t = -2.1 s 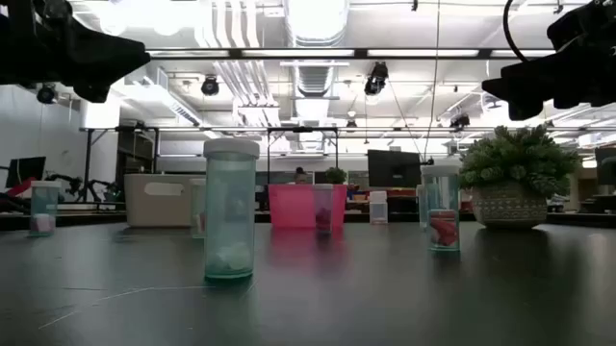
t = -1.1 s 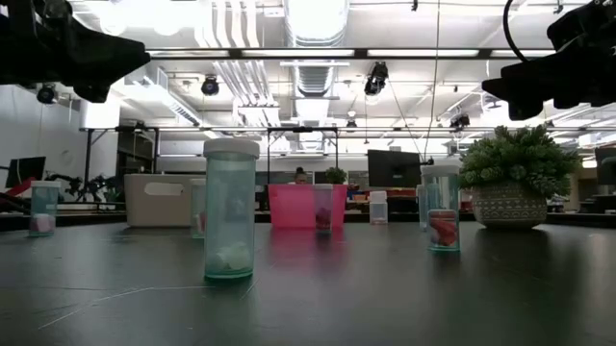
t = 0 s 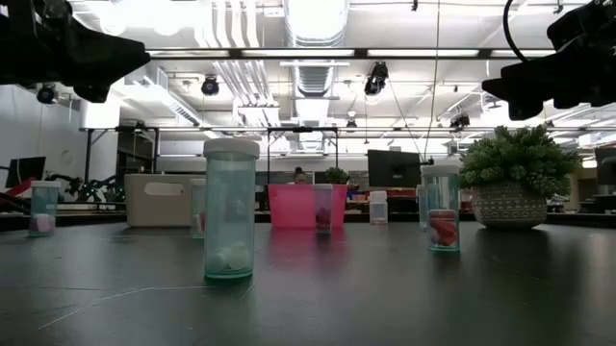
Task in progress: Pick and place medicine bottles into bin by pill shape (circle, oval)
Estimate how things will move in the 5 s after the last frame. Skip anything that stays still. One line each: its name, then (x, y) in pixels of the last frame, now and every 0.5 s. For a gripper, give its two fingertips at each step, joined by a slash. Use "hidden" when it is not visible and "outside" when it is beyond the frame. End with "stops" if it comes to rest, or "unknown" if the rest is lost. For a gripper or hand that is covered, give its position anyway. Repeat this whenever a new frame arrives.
left gripper: (150, 59)/(145, 46) (150, 59)/(145, 46) (150, 59)/(145, 46) (150, 59)/(145, 46) (150, 59)/(145, 46) (148, 52)/(143, 38) (140, 24)/(134, 7) (131, 17)/(128, 6) (116, 0)/(111, 0) stops
right gripper: (482, 86)/(500, 71) (482, 86)/(500, 71) (482, 86)/(500, 71) (482, 86)/(500, 71) (482, 86)/(500, 71) (483, 83)/(502, 64) (484, 54)/(503, 31) (487, 23)/(499, 7) (485, 25)/(497, 8) (483, 19)/(498, 3) (451, 22)/(460, 9)

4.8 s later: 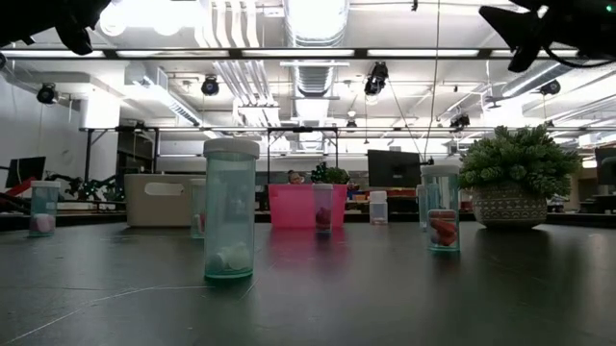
small clear bottle with dark red pills: (323, 209) (323, 209) (323, 209) (323, 209) (323, 209) (323, 209) (323, 209) (323, 208) (319, 203) (296, 151) (302, 137)
right gripper: (479, 11)/(497, 0) (409, 39)/(406, 23) (363, 64)/(348, 49) (342, 105)/(321, 93) (336, 154)/(313, 148) (336, 176)/(309, 174) (336, 192)/(306, 192) (335, 200)/(314, 202) (327, 199)/(312, 199) (303, 147)/(289, 143) (308, 136)/(296, 134)

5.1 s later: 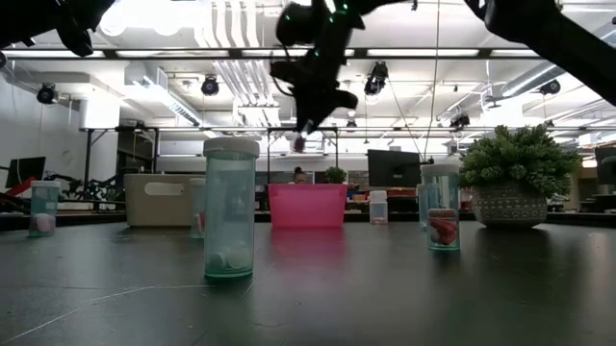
small clear bottle with dark red pills: (303, 135) (327, 146) (312, 170) hidden hidden hidden hidden hidden hidden hidden hidden
left gripper: (115, 0)/(110, 0) (115, 0)/(110, 0) (115, 0)/(110, 0) (120, 0)/(115, 0) (122, 0)/(116, 0) (122, 0)/(116, 0) (122, 0)/(116, 0) (122, 0)/(116, 0) (127, 0)/(121, 0) (142, 0)/(136, 0) outside
right gripper: (309, 134)/(297, 132) (333, 146)/(322, 144) (319, 168)/(308, 166) (323, 187)/(311, 185) (327, 195)/(312, 194) (329, 185)/(312, 183) (327, 168)/(312, 165) (326, 151)/(313, 147) (336, 111)/(325, 100) (366, 61)/(366, 44) (385, 25)/(389, 11)

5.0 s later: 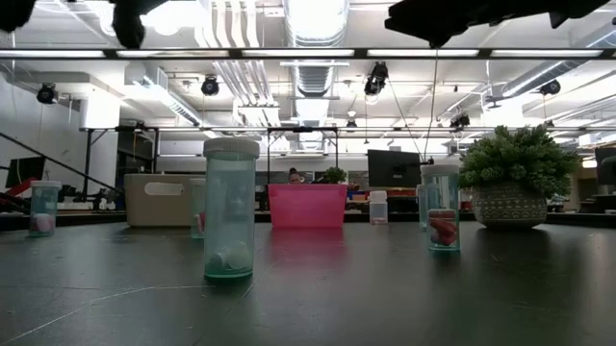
small bottle with pink pills: hidden hidden hidden hidden hidden hidden hidden hidden (159, 26) (194, 102) hidden
left gripper: outside outside outside outside outside outside outside outside (145, 28)/(166, 18) (187, 99)/(198, 99) (192, 135)/(204, 135)
right gripper: (385, 25)/(389, 11) (398, 19)/(403, 6) (406, 16)/(411, 4) (404, 17)/(410, 6) (403, 20)/(408, 7) (402, 20)/(408, 8) (402, 20)/(408, 8) (402, 20)/(408, 8) (403, 28)/(409, 15) (404, 40)/(410, 26) (405, 41)/(410, 27)

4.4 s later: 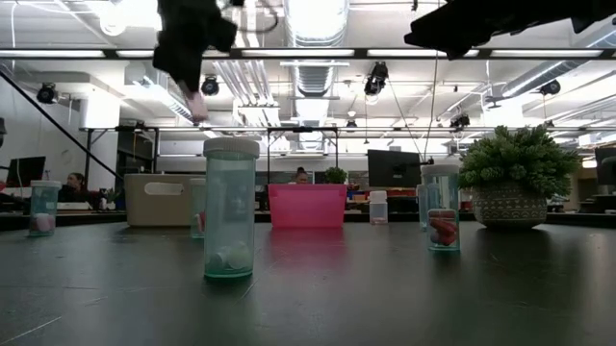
left gripper: (186, 92)/(197, 91) (191, 128)/(203, 128) (196, 163)/(208, 164) (200, 191)/(213, 193) (198, 191)/(215, 193) (197, 191)/(217, 193) (197, 183)/(217, 185) (265, 96)/(273, 89) (282, 62)/(285, 42) (294, 53)/(289, 25) (287, 30)/(279, 8)

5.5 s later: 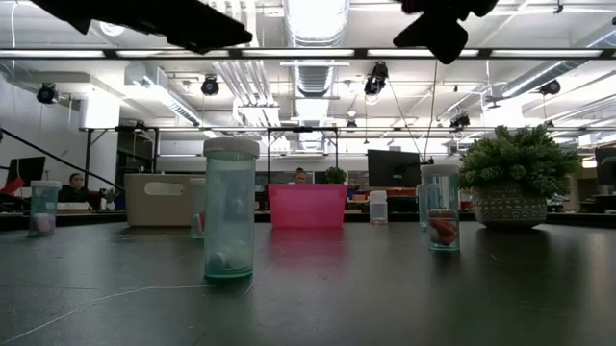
teal bottle with red oval pills: (442, 209) (442, 209) (440, 208) (439, 208) (425, 194) (352, 124) (303, 106) (286, 135) (291, 172) hidden hidden
left gripper: (249, 39)/(252, 36) (242, 30)/(234, 16) (242, 29)/(234, 15) (243, 28)/(235, 13) (238, 24)/(230, 12) (215, 7)/(208, 3) (203, 0)/(196, 0) stops
right gripper: (393, 42)/(397, 0) (433, 101)/(462, 80) (423, 141)/(449, 138) (421, 171)/(443, 178) (413, 170)/(431, 175) (347, 105)/(355, 111) (301, 91)/(306, 96) (284, 124)/(288, 127) (289, 169)/(293, 171) (292, 193)/(297, 195) (290, 193)/(298, 196)

